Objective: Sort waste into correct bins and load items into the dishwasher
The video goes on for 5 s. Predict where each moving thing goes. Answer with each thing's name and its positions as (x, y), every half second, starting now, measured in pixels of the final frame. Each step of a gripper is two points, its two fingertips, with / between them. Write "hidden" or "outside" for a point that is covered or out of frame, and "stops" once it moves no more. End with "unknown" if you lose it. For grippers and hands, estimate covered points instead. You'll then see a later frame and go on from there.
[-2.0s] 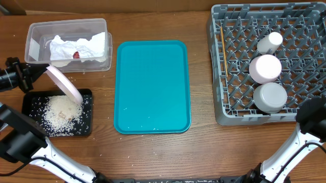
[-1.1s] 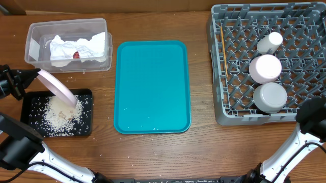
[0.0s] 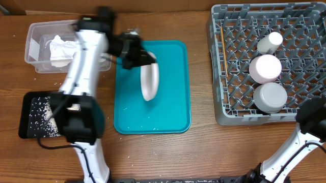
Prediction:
pink plate: (149, 76) (144, 70) (147, 73) (143, 75) (142, 74) (142, 74) (142, 74) (142, 77) (193, 33) (244, 16) (246, 17)
robot's left gripper: (155, 60)/(155, 60) (164, 63)/(164, 63) (158, 66)/(168, 64) (151, 56)/(170, 52) (84, 39)/(107, 25) (47, 58)/(68, 40) (41, 60)/(62, 41) stops
robot's right gripper: (325, 14)/outside (325, 14)/outside (325, 15)/outside outside/(318, 22) (196, 21)/(218, 28) (162, 62)/(173, 62) (159, 75)/(167, 74) (164, 76)/(164, 76) (216, 33)/(216, 33) (284, 18)/(284, 18) (271, 23)/(271, 23)

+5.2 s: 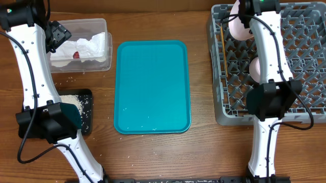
robot's right gripper: (266, 21)/(267, 21) (235, 21)/(261, 27) (249, 23)/(281, 36) (249, 70)/(282, 82) (250, 91)/(282, 103) (239, 82)/(269, 89) (230, 97)/(255, 99) (229, 103)/(253, 102) (239, 101)/(265, 101) (244, 102)/(270, 104) (244, 102)/(270, 104)

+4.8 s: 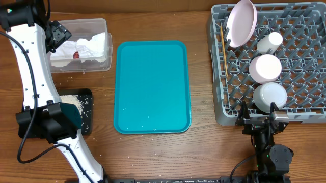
robot's left gripper: (42, 60)/(62, 41) (42, 60)/(62, 41) (46, 61)/(68, 43) (52, 72)/(80, 58) (66, 108)/(91, 94) (76, 110)/(101, 101) (80, 109)/(106, 103) (84, 109)/(111, 106) stops

